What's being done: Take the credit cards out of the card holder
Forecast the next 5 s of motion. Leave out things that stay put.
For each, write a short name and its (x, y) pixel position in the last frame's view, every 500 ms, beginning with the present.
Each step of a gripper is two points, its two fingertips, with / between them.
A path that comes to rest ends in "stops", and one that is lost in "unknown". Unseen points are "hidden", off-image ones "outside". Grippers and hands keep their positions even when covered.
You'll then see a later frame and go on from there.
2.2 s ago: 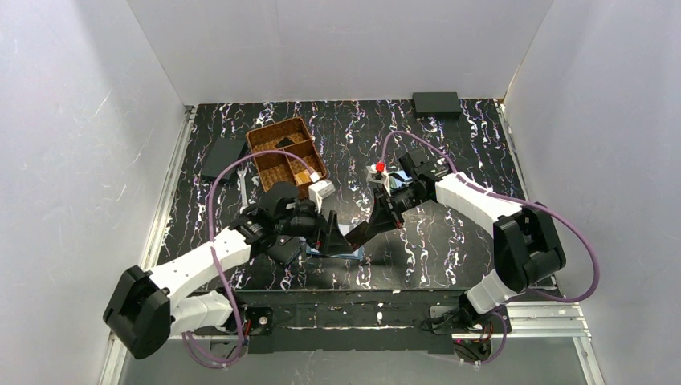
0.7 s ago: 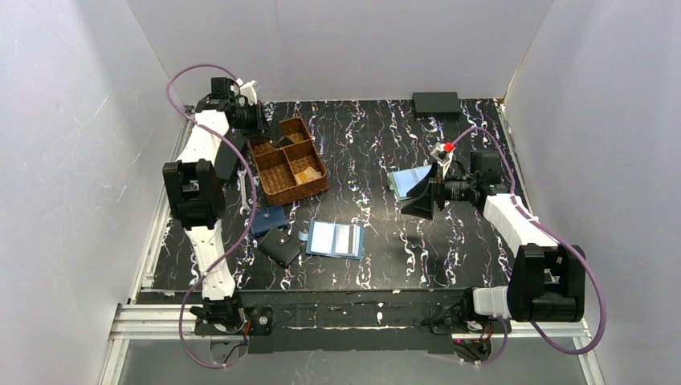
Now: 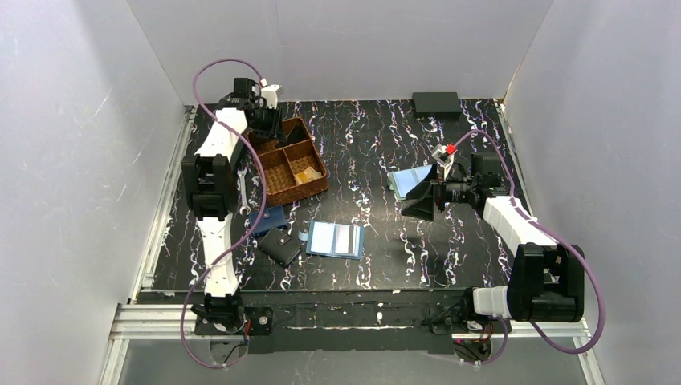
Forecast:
robot's left gripper: (280, 139)/(284, 140) (241, 114)/(269, 110) (271, 191)/(286, 179) (303, 237)/(322, 235) (311, 254)/(337, 254) (317, 258)/(345, 258) (317, 252)/(348, 252) (323, 248)/(356, 248) (333, 246)/(361, 251) (334, 240)/(360, 246) (333, 240)/(354, 244)
robot's right gripper: (401, 210)/(406, 195) (409, 208)/(415, 193) (417, 219)/(427, 201) (426, 219)/(441, 201) (433, 218)/(450, 201) (436, 217)/(453, 200) (435, 218)/(451, 201) (434, 218)/(450, 201) stops

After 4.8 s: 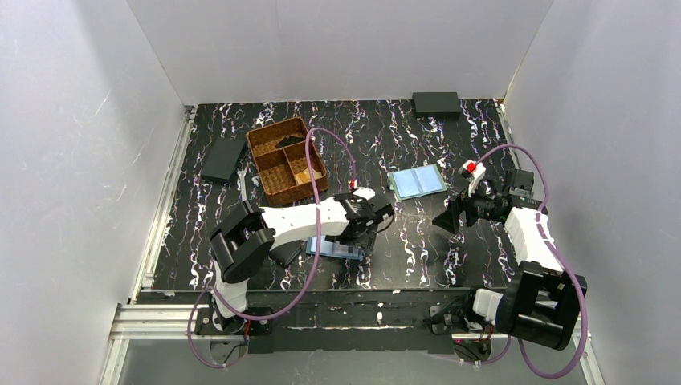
blue card holder: (335, 241) (334, 242) (334, 242) (335, 246) (346, 250) (359, 252) stops
white card with black stripe: hidden hidden hidden (349, 250) (358, 252) (372, 253) stops
robot's left gripper: (335, 240)/(359, 246) (335, 240)/(355, 245) (336, 243)/(352, 245) (342, 247)/(350, 248) (354, 251)/(361, 251) (366, 248)/(371, 248) stops
robot's right gripper: (433, 220)/(448, 205) (433, 221)/(449, 206) (433, 221)/(449, 206) (432, 221)/(448, 207) (422, 223)/(433, 205) (389, 239)/(392, 221) (378, 239)/(381, 224) (375, 239)/(382, 227) (377, 242)/(383, 228) (372, 236)/(379, 226) (372, 235)/(378, 227)

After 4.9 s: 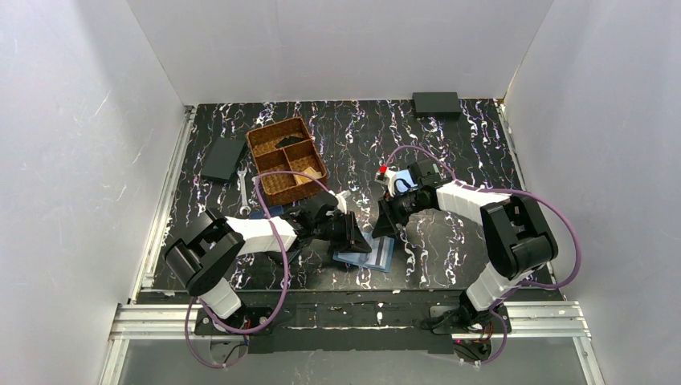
robot's right gripper: (372, 235)/(378, 227) (374, 239)/(380, 231) (372, 241)/(377, 234) (373, 238)/(378, 231) (377, 233)/(382, 226) (377, 234)/(381, 227) (377, 236)/(380, 230) (373, 239)/(375, 233) (368, 236)/(372, 233) (363, 240)/(366, 239) (366, 241)/(368, 240)

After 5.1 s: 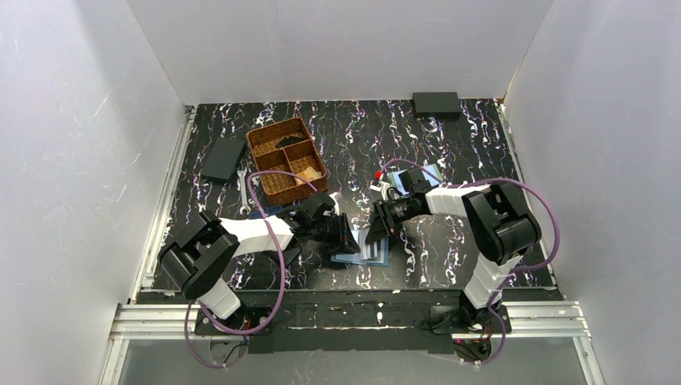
white card with black stripe: (371, 247) (371, 248) (370, 240) (370, 237) (372, 236) (372, 237) (370, 235) (368, 237) stops
robot's left gripper: (355, 251)/(360, 250) (356, 248)/(363, 245) (359, 241)/(365, 237) (362, 239)/(367, 236) (365, 238)/(366, 238) (364, 239)/(365, 239) (359, 239)/(360, 239) (358, 240)/(361, 236) (358, 239)/(361, 234) (360, 236)/(360, 236) (354, 242)/(355, 241)

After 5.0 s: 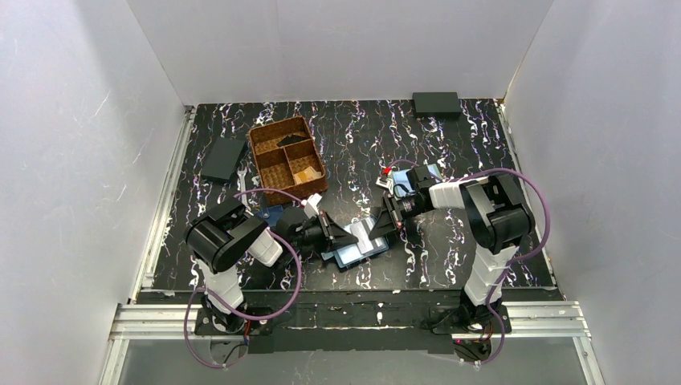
white card with black stripe: (363, 236) (359, 241) (357, 240) (355, 238) (355, 234) (362, 229) (369, 224) (376, 225) (379, 222) (383, 221) (385, 222)
robot's left gripper: (357, 239)/(358, 239) (351, 245)/(352, 244) (348, 249)/(348, 249) (346, 246)/(347, 245) (349, 235)/(350, 234) (353, 237)/(353, 237) (363, 227)/(363, 227) (367, 225)/(368, 226) (370, 224)/(371, 225) (374, 222)/(375, 223) (377, 222)/(378, 223)
robot's right gripper: (369, 236)/(369, 236) (372, 239)/(372, 239) (375, 239)/(375, 239) (377, 238)/(379, 238) (381, 239)/(384, 236) (390, 235)/(394, 221) (394, 216)/(396, 191) (404, 209)/(408, 185) (407, 209)/(410, 190) (406, 204)/(408, 189) (406, 202)/(407, 189)

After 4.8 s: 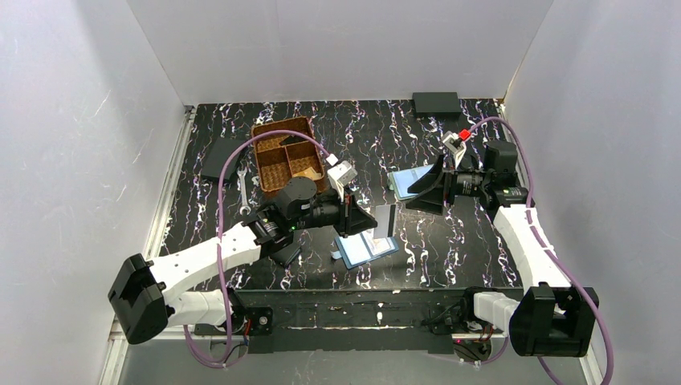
white card with black stripe: (385, 221) (386, 223) (386, 223) (387, 223) (389, 221) (392, 214) (392, 205) (397, 201) (401, 206) (395, 215) (393, 216)
robot's left gripper: (377, 222)/(378, 223) (378, 223)/(379, 223) (379, 225)/(379, 226) (379, 226)/(380, 226) (382, 222)/(382, 223) (386, 220)/(386, 221) (361, 214)/(382, 222) (359, 218)/(369, 202) (368, 211)/(372, 195) (372, 217)/(376, 203) (381, 220)/(383, 213)
robot's right gripper: (406, 202)/(407, 189) (406, 202)/(407, 189) (405, 203)/(406, 191) (405, 203)/(406, 191) (405, 203)/(405, 192) (398, 208)/(397, 205) (397, 197)/(397, 197) (408, 196)/(408, 196) (401, 221)/(401, 221) (396, 227)/(396, 227) (395, 228)/(395, 228)

